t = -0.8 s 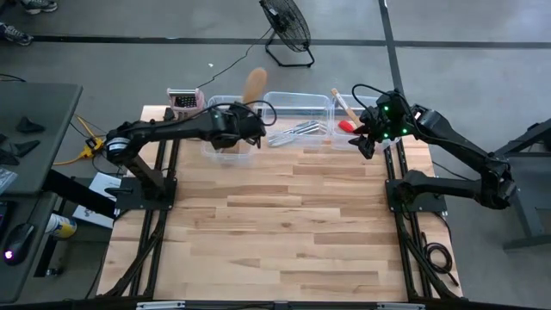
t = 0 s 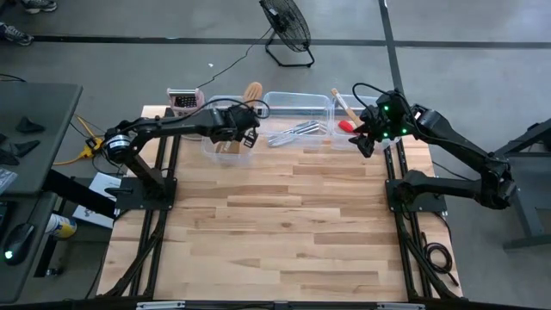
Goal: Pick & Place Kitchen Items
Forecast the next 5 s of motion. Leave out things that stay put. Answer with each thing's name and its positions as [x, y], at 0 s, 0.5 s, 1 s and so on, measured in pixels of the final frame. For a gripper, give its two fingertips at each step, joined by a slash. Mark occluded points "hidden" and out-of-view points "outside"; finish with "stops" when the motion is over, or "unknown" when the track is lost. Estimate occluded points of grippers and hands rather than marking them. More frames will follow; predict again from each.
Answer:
robot's left gripper: [234, 126]/[238, 127] [233, 126]/[239, 129] [231, 122]/[238, 125] [232, 118]/[238, 124] [230, 135]/[234, 142] [205, 140]/[209, 146] [202, 144]/[205, 149] [214, 155]/[216, 160] [216, 157]/[217, 163] stops
robot's right gripper: [349, 140]/[353, 132] [349, 140]/[353, 132] [349, 140]/[353, 132] [344, 132]/[348, 124] [336, 142]/[336, 135] [337, 147]/[337, 140] [351, 144]/[351, 138] [347, 151]/[347, 146] [344, 160]/[344, 155] [341, 170]/[341, 164] [340, 170]/[341, 164]

